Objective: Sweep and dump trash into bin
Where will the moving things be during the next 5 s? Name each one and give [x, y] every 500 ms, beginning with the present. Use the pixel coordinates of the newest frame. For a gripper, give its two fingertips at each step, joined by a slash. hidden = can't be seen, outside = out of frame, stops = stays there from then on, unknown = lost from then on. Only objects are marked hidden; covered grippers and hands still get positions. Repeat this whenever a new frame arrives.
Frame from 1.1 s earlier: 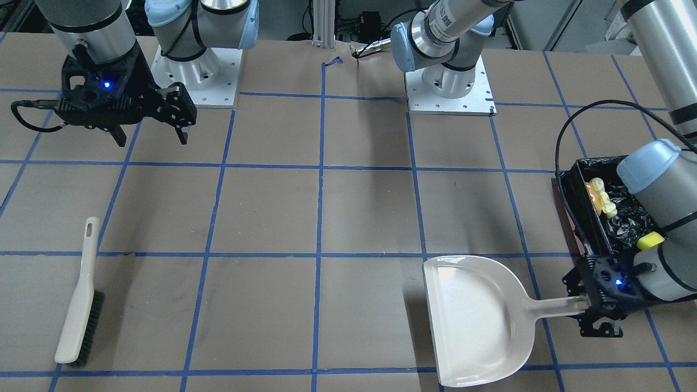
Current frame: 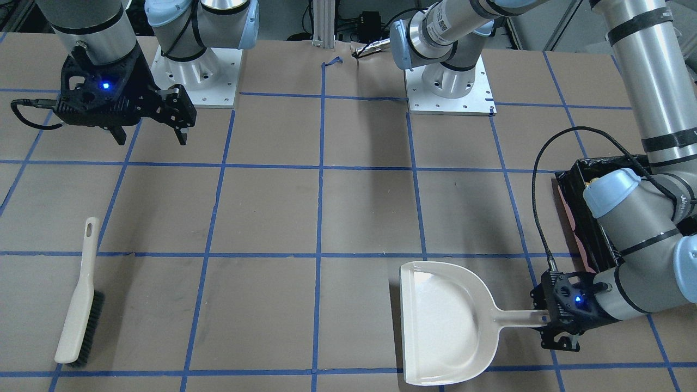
robot's left gripper: [524, 328]/[523, 324] [519, 326]/[518, 321] [517, 324]/[517, 320] [516, 324]/[515, 319] [519, 336]/[513, 302] [529, 328]/[516, 290] [541, 293]/[510, 255] [538, 235]/[487, 207] [517, 182]/[461, 175] [501, 165]/[447, 166] [498, 161]/[445, 162]

